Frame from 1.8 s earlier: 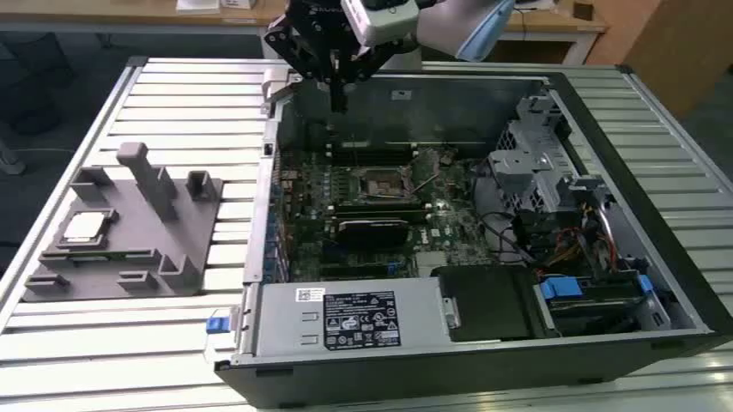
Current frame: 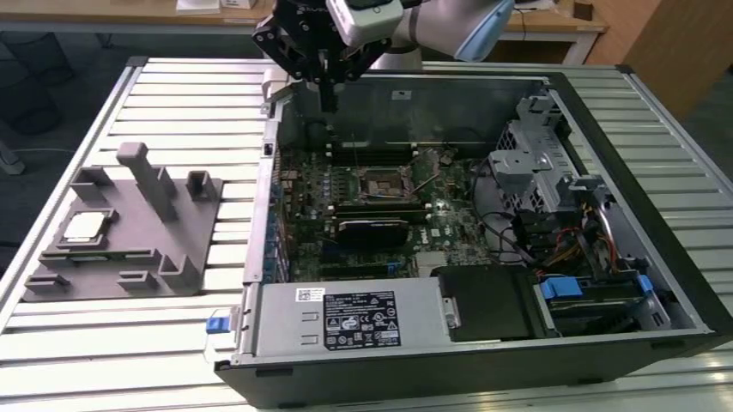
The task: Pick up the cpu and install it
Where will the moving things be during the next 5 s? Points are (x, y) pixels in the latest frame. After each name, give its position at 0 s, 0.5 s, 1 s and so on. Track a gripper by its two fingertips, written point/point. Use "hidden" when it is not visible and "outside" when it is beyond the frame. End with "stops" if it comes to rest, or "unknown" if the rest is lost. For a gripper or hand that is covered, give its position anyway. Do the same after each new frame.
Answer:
gripper: (331, 121)/(330, 121) (324, 121)/(324, 121) (318, 121)/(318, 121) (311, 121)/(310, 121) (305, 121)/(304, 121) (298, 121)/(298, 121) (291, 121)/(291, 121) (285, 122)/(284, 122) (278, 122)/(277, 122) (270, 122)/(270, 122) (263, 122)/(262, 122)

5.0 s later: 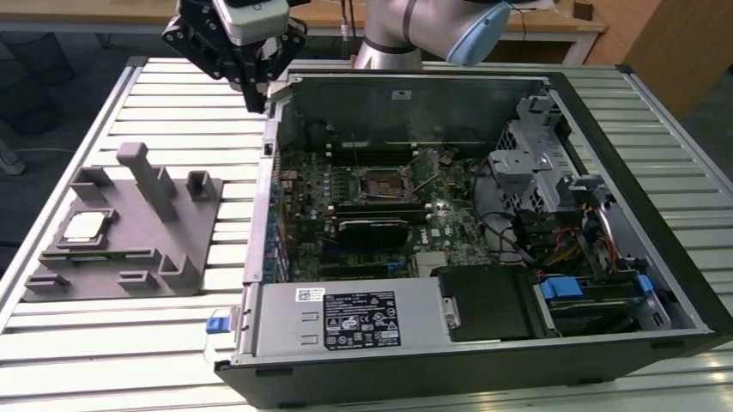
gripper: (263, 122)/(262, 122) (254, 122)/(254, 122) (246, 122)/(245, 122) (238, 122)/(238, 122) (231, 122)/(230, 122) (224, 123)/(223, 123) (217, 123)/(217, 123) (210, 123)/(210, 123) (203, 123)/(202, 123) (195, 123)/(194, 123) (186, 123)/(185, 123)

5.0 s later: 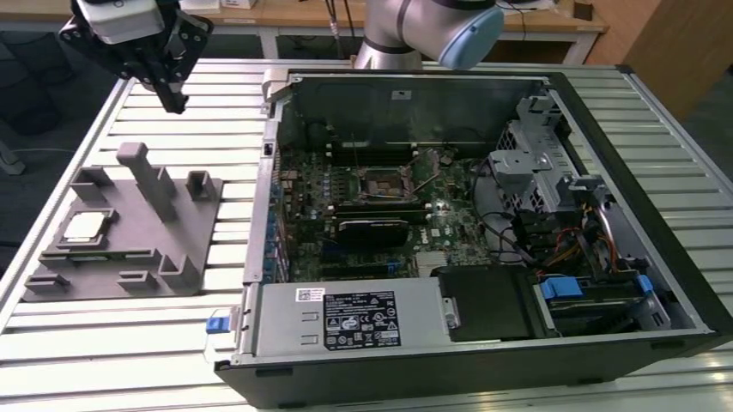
gripper: (186, 123)/(185, 123) (175, 123)/(175, 123) (166, 124)/(165, 124) (155, 124)/(155, 124) (145, 124)/(144, 124) (135, 124)/(135, 124) (126, 124)/(126, 124) (117, 125)/(116, 125) (109, 125)/(108, 125) (102, 126)/(101, 126) (94, 129)/(93, 129)

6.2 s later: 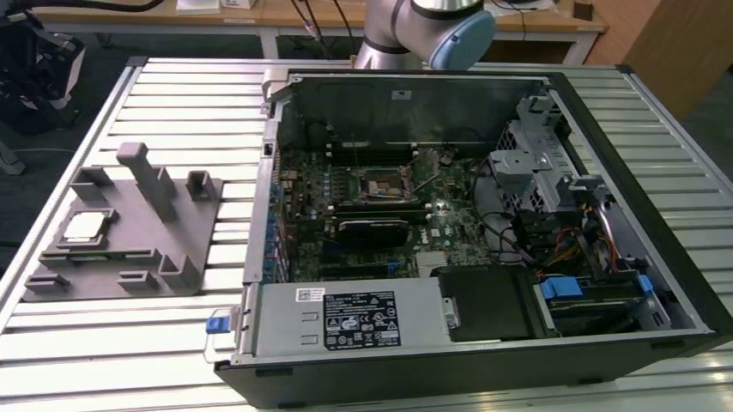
gripper: (82, 139)/(82, 139) (80, 144)/(80, 144) (81, 151)/(81, 151) (83, 159)/(83, 159) (86, 166)/(85, 166) (88, 172)/(87, 172) stops

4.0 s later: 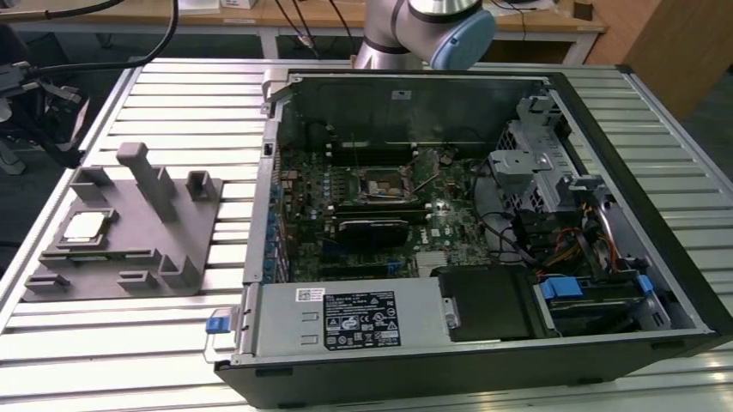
gripper: (87, 175)/(87, 175) (86, 176)/(86, 176) (87, 178)/(86, 178) (87, 181)/(86, 181) (77, 184)/(77, 184) (68, 189)/(68, 189) (66, 193)/(66, 193) (68, 198)/(68, 198) (72, 202)/(72, 202) (73, 207)/(73, 207) (75, 211)/(75, 211)

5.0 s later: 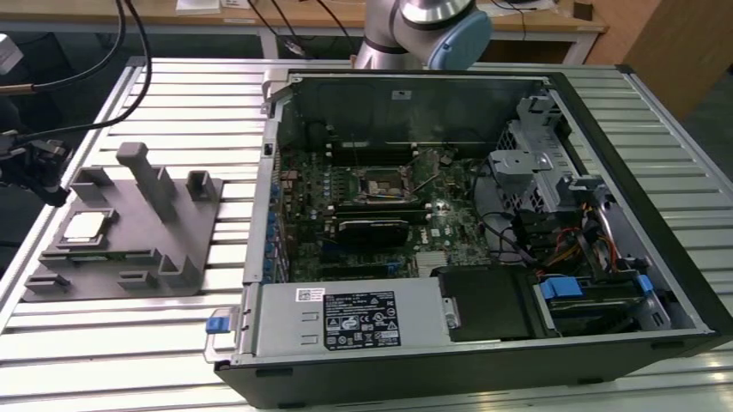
gripper: (75, 211)/(75, 211) (78, 215)/(78, 215) (82, 219)/(81, 219) (85, 223)/(85, 223) (89, 226)/(88, 226) (90, 229)/(90, 229) (92, 230)/(92, 230) (96, 231)/(95, 231) (96, 231)/(95, 231) (100, 231)/(92, 231) (106, 231)/(85, 231)

